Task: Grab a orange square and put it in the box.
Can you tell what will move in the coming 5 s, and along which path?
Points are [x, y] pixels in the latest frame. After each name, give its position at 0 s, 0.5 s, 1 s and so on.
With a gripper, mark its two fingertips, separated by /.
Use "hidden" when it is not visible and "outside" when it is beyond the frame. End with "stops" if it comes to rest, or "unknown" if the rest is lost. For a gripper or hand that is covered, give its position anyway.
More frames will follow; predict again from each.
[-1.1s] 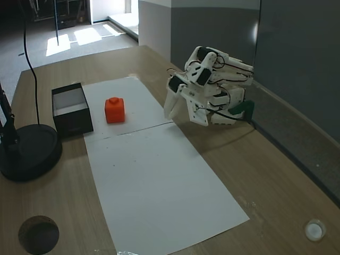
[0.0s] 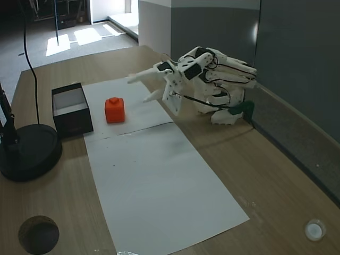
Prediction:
orange cube block: [115, 110] [115, 110] [115, 110] [115, 110] [117, 109] [101, 85] [74, 62] [73, 81] [72, 99] [73, 103] [73, 104]
white robot gripper: [127, 82]/[143, 101] [126, 57]/[143, 80] [100, 82]/[129, 92] [98, 99]/[124, 106] [106, 108]/[124, 112] [93, 83]/[107, 87] [68, 47]/[83, 54] [68, 45]/[83, 53] [68, 43]/[84, 52] [98, 40]/[110, 48] [136, 36]/[142, 42]

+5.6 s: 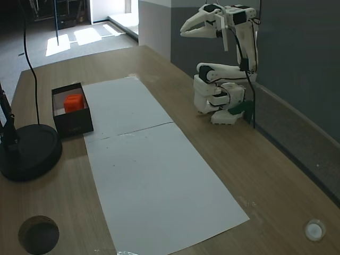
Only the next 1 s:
white robot gripper: [181, 31]/[181, 35] [168, 41]/[168, 45] [154, 100]/[158, 101]

